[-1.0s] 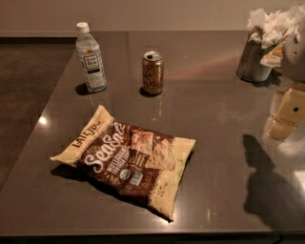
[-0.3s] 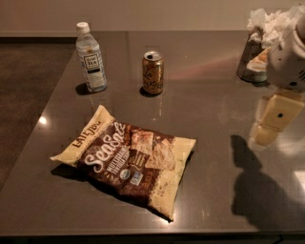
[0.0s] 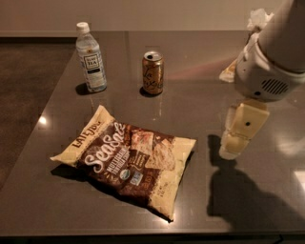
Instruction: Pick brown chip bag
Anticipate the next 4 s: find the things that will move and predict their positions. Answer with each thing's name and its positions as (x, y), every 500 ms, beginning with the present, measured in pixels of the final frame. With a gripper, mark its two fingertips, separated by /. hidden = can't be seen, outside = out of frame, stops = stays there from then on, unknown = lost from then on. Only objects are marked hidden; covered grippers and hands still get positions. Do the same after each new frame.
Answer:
brown chip bag: (130, 161) (130, 161) (130, 161) (130, 161) (130, 161) (130, 158) (132, 151) (138, 131) (139, 113)
robot gripper: (227, 156)/(220, 78) (194, 169)/(190, 91) (170, 183)/(170, 107) (159, 193)/(159, 120) (154, 199)/(154, 129) (151, 190)/(151, 143) (151, 175)/(151, 158) (156, 149)/(155, 135) (161, 128)/(159, 117)

